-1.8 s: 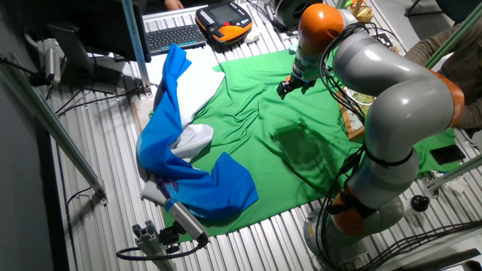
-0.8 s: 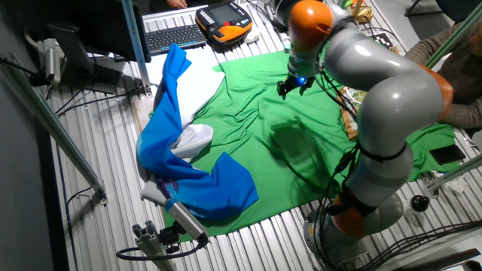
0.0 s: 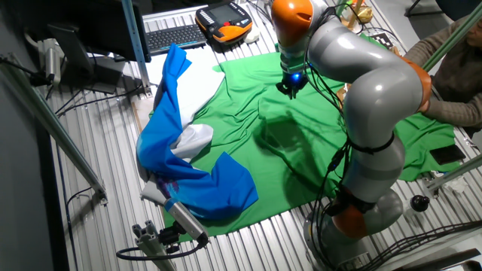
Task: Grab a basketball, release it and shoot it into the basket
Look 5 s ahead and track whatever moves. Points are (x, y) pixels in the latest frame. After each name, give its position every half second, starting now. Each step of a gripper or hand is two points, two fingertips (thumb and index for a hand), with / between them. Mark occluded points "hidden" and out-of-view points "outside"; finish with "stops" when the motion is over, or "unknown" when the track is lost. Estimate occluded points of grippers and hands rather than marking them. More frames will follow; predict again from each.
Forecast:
gripper: (289, 97)/(294, 96) (291, 97)/(291, 97) (291, 96)/(291, 96) (291, 96)/(291, 96) (291, 96)/(291, 96) (291, 96)/(291, 96) (291, 96)/(291, 96) (291, 96)/(291, 96) (291, 96)/(291, 96) (291, 91)/(298, 89) (293, 83)/(304, 79)

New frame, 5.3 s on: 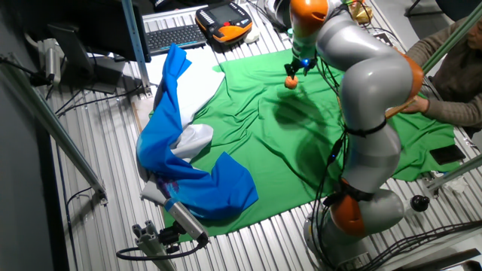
human hand on the right: (412, 97)/(400, 111) (412, 96)/(400, 111) (412, 96)/(400, 111) (412, 96)/(400, 111) (419, 88)/(411, 98) (447, 48)/(455, 40) (446, 32)/(454, 21) (427, 70)/(426, 74) (414, 95)/(406, 108) stops

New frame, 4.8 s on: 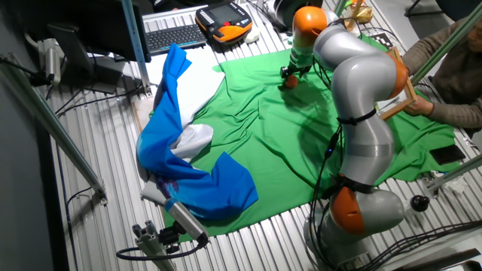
small orange basketball: (291, 81) (291, 81) (297, 79) (303, 76) (312, 72) (315, 67) (315, 66) (315, 66) (323, 63) stops
wooden toy basketball hoop: (371, 91) (371, 91) (371, 90) (371, 90) (372, 88) (374, 79) (375, 70) (370, 73) (365, 77) stops
human hand on the right: (413, 96)/(403, 109) (413, 96)/(403, 109) (412, 93)/(404, 104) (411, 90)/(405, 100) (411, 90)/(405, 100) (411, 83)/(406, 94) (415, 80)/(410, 91) (413, 81)/(408, 91) stops
gripper: (285, 79)/(298, 76) (284, 81)/(297, 78) (287, 80)/(297, 77) (296, 77)/(305, 73) (306, 73)/(315, 69) (308, 67)/(318, 63) (308, 65)/(318, 63) (308, 66)/(318, 63) (315, 63)/(325, 60) (320, 63)/(331, 60) (319, 63)/(329, 61)

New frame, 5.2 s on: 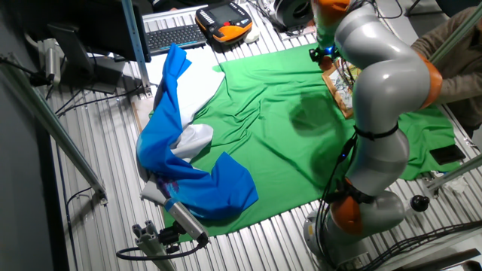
small orange basketball: (325, 63) (326, 62) (343, 54) (356, 49) (358, 54) (355, 60) (351, 66) (351, 66) (353, 66) (357, 69) (356, 74)
wooden toy basketball hoop: (364, 78) (364, 78) (365, 79) (367, 89) (365, 96) (361, 99) (361, 102) stops
human hand on the right: (410, 81)/(405, 92) (410, 84)/(404, 95) (410, 88)/(403, 98) (407, 96)/(398, 106) (401, 101)/(392, 110) (398, 101)/(389, 110) outside outside outside outside outside
gripper: (319, 63)/(330, 61) (322, 62)/(333, 59) (338, 52)/(350, 49) (351, 50)/(363, 46) (350, 55)/(362, 52) (347, 62)/(359, 59) (344, 67)/(355, 63) (343, 66)/(355, 62) (343, 66)/(355, 63) (350, 69)/(362, 66) (348, 75)/(360, 72)

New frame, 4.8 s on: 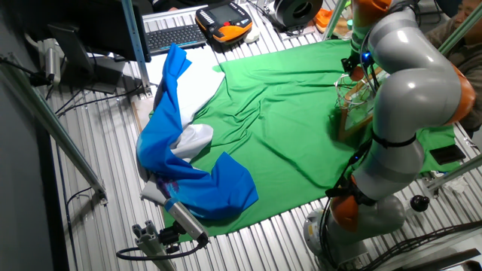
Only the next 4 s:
small orange basketball: (357, 73) (355, 75) (355, 75) (326, 88) (296, 102) (240, 83) (199, 67) (186, 58) (181, 55)
human hand on the left: outside outside outside outside outside outside (180, 8)/(176, 10) (180, 7)/(176, 10) (183, 19)/(180, 26)
gripper: (349, 73)/(360, 70) (348, 76)/(360, 73) (348, 75)/(360, 73) (344, 74)/(364, 71) (341, 72)/(363, 69) (346, 70)/(360, 68) (352, 64)/(358, 62) (348, 67)/(348, 67) (345, 68)/(345, 68)

